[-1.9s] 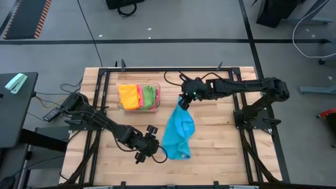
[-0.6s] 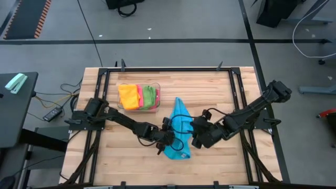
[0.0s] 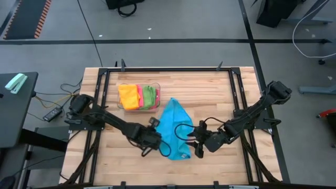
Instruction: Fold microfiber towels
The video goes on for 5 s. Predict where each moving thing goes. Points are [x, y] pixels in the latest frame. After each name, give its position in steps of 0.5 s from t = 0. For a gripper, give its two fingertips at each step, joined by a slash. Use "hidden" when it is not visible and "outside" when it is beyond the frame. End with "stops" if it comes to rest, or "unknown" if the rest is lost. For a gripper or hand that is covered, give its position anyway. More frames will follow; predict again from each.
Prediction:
blue microfiber towel: [175, 130] [170, 130] [169, 130] [169, 130] [170, 131] [173, 132] [174, 133] [173, 133] [170, 133] [166, 134] [164, 134]
robot's left gripper: [156, 132]/[156, 132] [139, 129]/[139, 129] [137, 126]/[134, 131] [140, 131]/[137, 137] [159, 138]/[157, 143] [157, 138]/[156, 142] [155, 141]/[153, 144] [152, 141]/[151, 144] [145, 140]/[144, 143] [147, 142]/[145, 145] [148, 142]/[146, 145]
robot's right gripper: [185, 142]/[187, 135] [181, 139]/[183, 132] [175, 137]/[177, 130] [179, 136]/[179, 134] [180, 136]/[180, 135] [185, 138]/[185, 137] [187, 141]/[187, 139] [199, 141]/[199, 136] [195, 146]/[195, 141] [179, 142]/[179, 137] [174, 144]/[174, 139]

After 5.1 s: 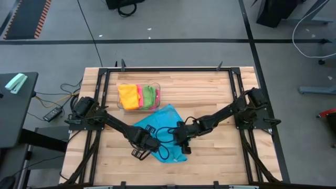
blue microfiber towel: [164, 134] [164, 134] [166, 134] [168, 134] [169, 134] [171, 135] [171, 135] stops
robot's left gripper: [148, 142]/[146, 145] [148, 142]/[147, 145] [149, 143]/[147, 145] [149, 143]/[147, 145] [148, 145]/[147, 147] [151, 147]/[149, 149] [151, 147]/[150, 150] [152, 147]/[150, 149] [156, 149]/[154, 151] [164, 146]/[164, 148] [170, 134]/[169, 136]
robot's right gripper: [174, 145]/[174, 140] [175, 143]/[175, 143] [192, 145]/[192, 145] [205, 134]/[205, 134] [208, 145]/[210, 138] [181, 153]/[181, 146] [176, 160]/[176, 154] [183, 173]/[183, 167] [187, 178]/[187, 171] [180, 160]/[181, 153] [179, 164]/[180, 157]

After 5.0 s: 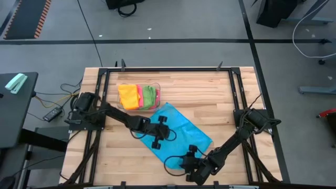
robot's left gripper: [170, 134]/[169, 136] [166, 129]/[166, 130] [166, 126]/[166, 127] [166, 129]/[166, 130] [163, 131]/[163, 132] [160, 132]/[160, 133] [149, 139]/[148, 140] [141, 137]/[138, 142] [137, 133]/[132, 136] [132, 132]/[129, 133] [135, 134]/[135, 134]
robot's right gripper: [179, 164]/[180, 157] [183, 173]/[183, 166] outside/[185, 186] [182, 176]/[182, 169] [177, 177]/[177, 169] [178, 178]/[178, 170] [176, 179]/[176, 171] [177, 178]/[177, 173] [180, 175]/[180, 175] [181, 176]/[181, 176] [183, 178]/[183, 178]

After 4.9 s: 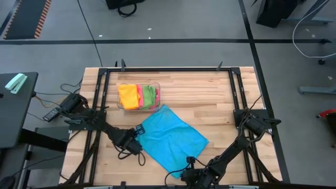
blue microfiber towel: [170, 141] [175, 140] [179, 139] [181, 137] [182, 135] stops
robot's left gripper: [134, 132]/[134, 132] [144, 127]/[144, 127] [159, 118]/[159, 118] [165, 112]/[165, 112] [165, 107]/[165, 108] [160, 102]/[160, 103] [164, 102]/[162, 105] [167, 102]/[165, 107] [168, 106]/[166, 108] [167, 107]/[167, 108] [153, 116]/[153, 117]
robot's right gripper: [181, 176]/[181, 176] [187, 176]/[187, 175] [196, 171]/[196, 171] [195, 170]/[195, 169] [197, 162]/[197, 162] [198, 154]/[198, 153] stops

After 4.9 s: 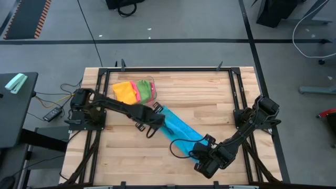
robot's left gripper: [154, 115]/[154, 116] [144, 130]/[144, 131] [149, 123]/[149, 123] [156, 114]/[156, 114] [158, 106]/[158, 106] [160, 106]/[160, 107] [162, 107]/[162, 108] [164, 104]/[163, 106] stops
robot's right gripper: [196, 152]/[196, 152] [190, 166]/[190, 165] [193, 159]/[193, 159] [197, 156]/[197, 155] [198, 150]/[198, 149] [199, 150]/[199, 149] [199, 150]/[199, 150] [199, 150]/[199, 149] [203, 149]/[203, 149] [206, 150]/[208, 148] [211, 149]/[215, 146]

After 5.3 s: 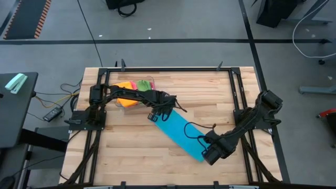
blue microfiber towel: [184, 133] [184, 133] [185, 133] [185, 133] [185, 133] [186, 135] [189, 138] [195, 143] [193, 141] stops
robot's left gripper: [162, 106]/[161, 110] [161, 119]/[158, 123] [158, 120]/[156, 124] [156, 128]/[154, 131] [156, 131]/[155, 135] [156, 131]/[155, 135] [158, 134]/[157, 137] stops
robot's right gripper: [213, 150]/[217, 147] [199, 150]/[201, 145] [207, 153]/[205, 147] [215, 145]/[211, 139] [212, 148]/[208, 142] [209, 147]/[208, 145] [213, 154]/[213, 154] [222, 162]/[221, 162] [210, 150]/[210, 150] [204, 144]/[204, 144] [202, 144]/[202, 142]

